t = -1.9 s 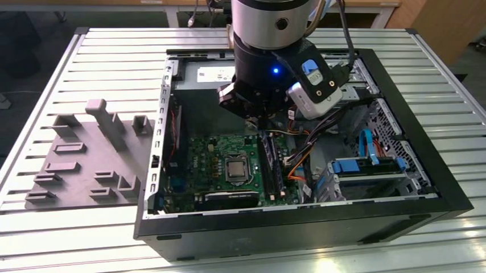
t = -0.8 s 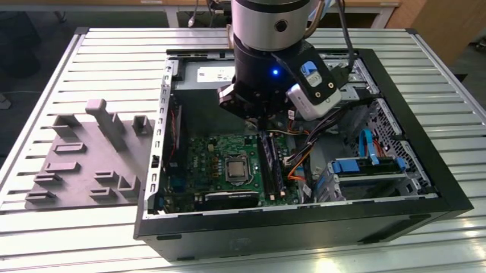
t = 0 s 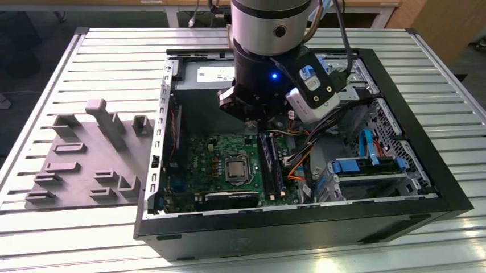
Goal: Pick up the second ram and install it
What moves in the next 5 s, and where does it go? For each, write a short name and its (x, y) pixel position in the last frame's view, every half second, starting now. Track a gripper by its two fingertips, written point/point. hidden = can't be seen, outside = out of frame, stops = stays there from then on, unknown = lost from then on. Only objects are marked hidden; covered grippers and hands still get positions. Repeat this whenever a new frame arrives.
gripper: (262, 131)/(261, 131) (262, 132)/(261, 132) (262, 134)/(261, 134) (262, 134)/(261, 135) (261, 135)/(260, 135) (261, 136)/(260, 137) (261, 138)/(260, 138) (261, 139)/(260, 139) stops

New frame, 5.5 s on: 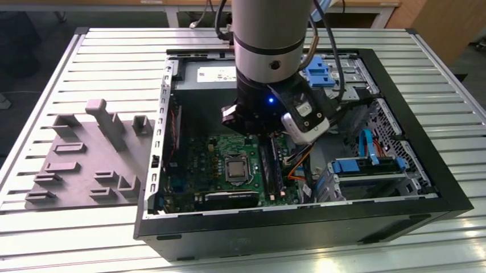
gripper: (263, 144)/(262, 144) (264, 145)/(263, 145) (265, 146)/(264, 146) (265, 147)/(264, 147) (266, 147)/(265, 148) (267, 148)/(266, 148) (267, 149)/(266, 149) (268, 150)/(267, 150) (269, 151)/(268, 151) stops

